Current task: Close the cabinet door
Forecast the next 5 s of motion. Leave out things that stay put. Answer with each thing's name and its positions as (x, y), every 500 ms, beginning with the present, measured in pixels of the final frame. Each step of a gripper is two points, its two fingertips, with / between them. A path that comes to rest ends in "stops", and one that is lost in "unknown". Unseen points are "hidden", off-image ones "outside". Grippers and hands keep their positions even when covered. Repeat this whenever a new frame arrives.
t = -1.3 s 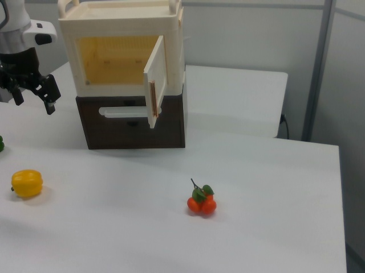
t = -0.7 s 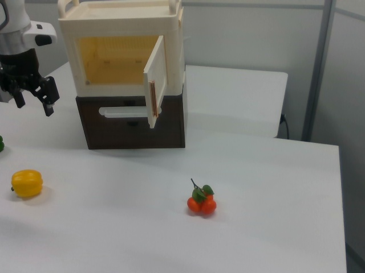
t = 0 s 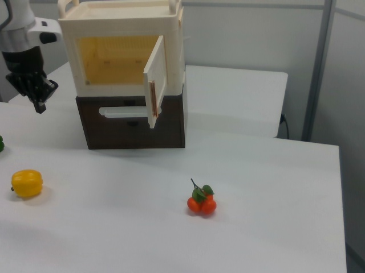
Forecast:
cream cabinet door with copper handle: (156, 79) (156, 79) (156, 79) (156, 79) (148, 77) (137, 75) (127, 72) (125, 69) (123, 66) (121, 64) (121, 62)
gripper: (42, 112)/(42, 112) (78, 102)/(78, 102) (123, 96)/(122, 96) (162, 84)/(162, 84) (168, 91)/(168, 91) (150, 86)/(150, 86) (119, 78)/(119, 78) (99, 73)/(99, 73) (97, 69)/(97, 69) (96, 63)/(96, 63) (101, 63)/(101, 63)

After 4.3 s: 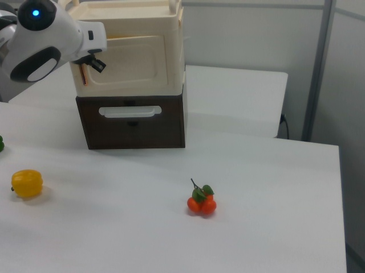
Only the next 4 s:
gripper: (96, 64)/(96, 64) (99, 64)/(98, 64) (103, 61)/(103, 61) (102, 56)/(102, 56) (100, 57)/(100, 57) (91, 88)/(81, 82) (87, 119)/(61, 103) (46, 113)/(23, 99) (34, 108)/(7, 101)

